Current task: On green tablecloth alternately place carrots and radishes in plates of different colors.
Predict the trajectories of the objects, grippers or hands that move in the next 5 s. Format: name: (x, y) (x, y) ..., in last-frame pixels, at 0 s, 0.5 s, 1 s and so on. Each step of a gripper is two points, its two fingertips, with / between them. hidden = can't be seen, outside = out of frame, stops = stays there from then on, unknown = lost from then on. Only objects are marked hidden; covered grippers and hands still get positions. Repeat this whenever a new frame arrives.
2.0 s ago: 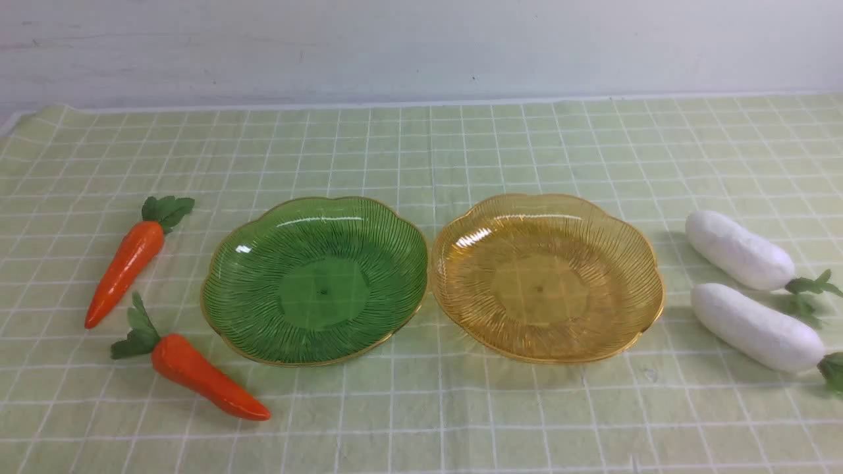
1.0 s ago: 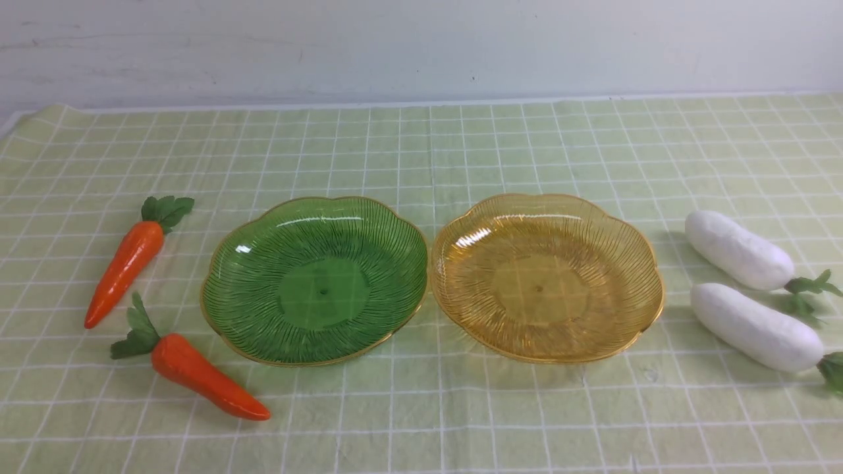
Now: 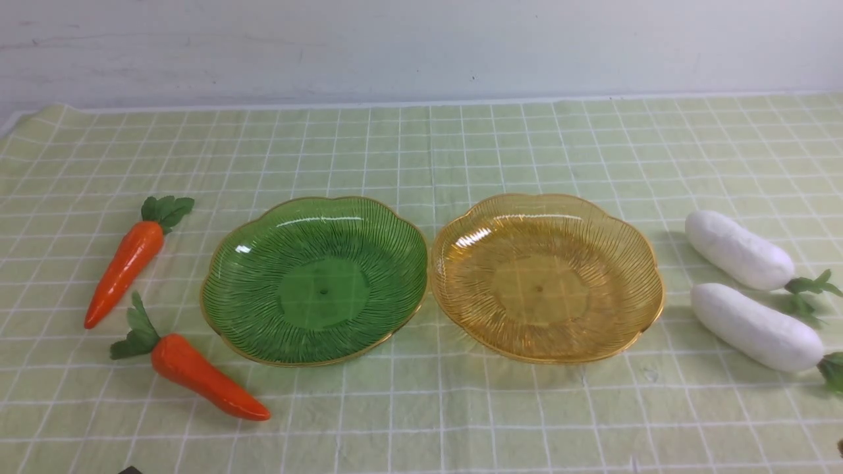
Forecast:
white radish: (763, 330) (763, 330) (763, 330) (763, 330) (763, 299) (763, 247) (633, 253) (584, 280) stops
robot's left gripper: outside (135, 455)/(135, 455) outside outside outside stops
robot's right gripper: outside outside (828, 368)/(830, 368) (750, 310)/(798, 295) (734, 350)/(787, 323) (753, 290)/(802, 272) (597, 263)/(637, 245) (563, 277)/(604, 264) (564, 211)/(618, 194) (704, 213)/(759, 196) (714, 257)/(764, 240)

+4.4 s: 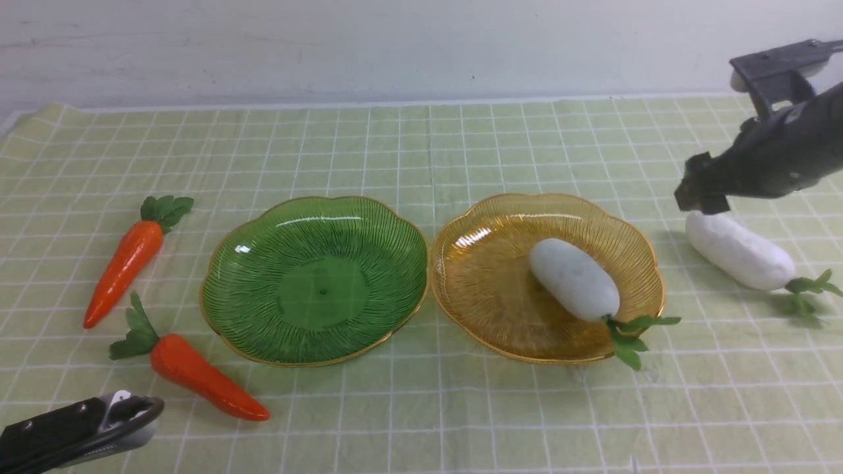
white radish: (581, 286) (581, 286) (581, 286) (581, 286) (581, 286) (557, 284) stops
white radish: (747, 255) (748, 256) (749, 256) (697, 228) (642, 233) (624, 271) (622, 279) stops
robot's left gripper: outside outside outside outside outside outside (122, 465)/(144, 462) (92, 442)/(139, 418) (161, 391)/(197, 368) (176, 397)/(210, 376) (187, 381)/(219, 360)
robot's right gripper: (687, 204)/(742, 186) (714, 256)/(764, 239) (717, 278)/(758, 265) (675, 219)/(715, 221) (611, 235)/(649, 231) (614, 240)/(670, 236) (660, 159)/(708, 160) (746, 274)/(776, 270) (753, 355)/(779, 349) stops

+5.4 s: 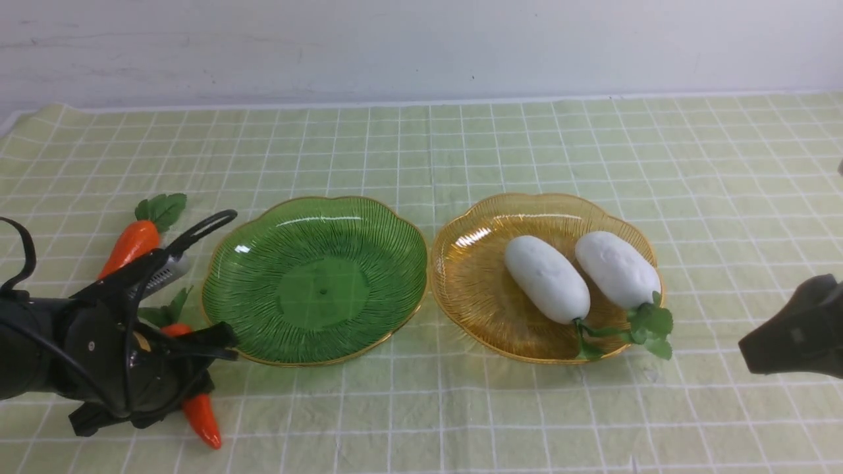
orange carrot: (186, 367) (108, 305) (265, 237) (291, 261) (312, 280) stops
orange carrot: (130, 257) (130, 257) (130, 257) (130, 257) (127, 252) (111, 226) (140, 203) (240, 252) (278, 279) stops
robot's left gripper: (190, 396)/(210, 384) (98, 326)/(125, 320) (261, 263)/(280, 262) (261, 244)/(313, 243) (99, 253)/(155, 243) (116, 276)/(138, 272) (121, 223)/(142, 219) (257, 278)/(280, 279) (251, 284)/(290, 285) (289, 265)/(290, 265) (292, 269)/(292, 269)
robot's right gripper: (751, 355)/(777, 348) (749, 344)/(774, 337) (742, 317)/(768, 310) (742, 316)/(768, 309) (742, 315)/(768, 309) (740, 303)/(766, 297) (740, 300)/(766, 293) (759, 316)/(785, 306) outside outside outside

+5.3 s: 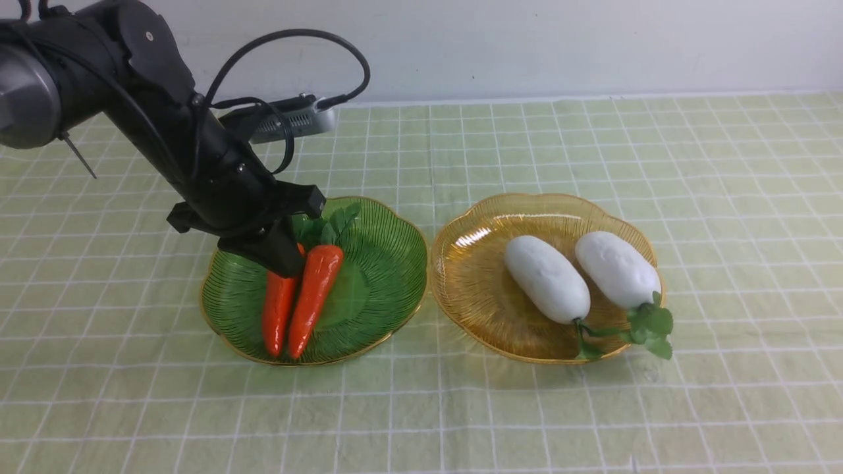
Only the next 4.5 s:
robot's left gripper: (292, 269)/(292, 269) (292, 270)/(292, 270) (278, 257)/(278, 257) (214, 154)/(214, 154) (24, 239)/(24, 239) outside (49, 407)/(49, 407) outside outside outside

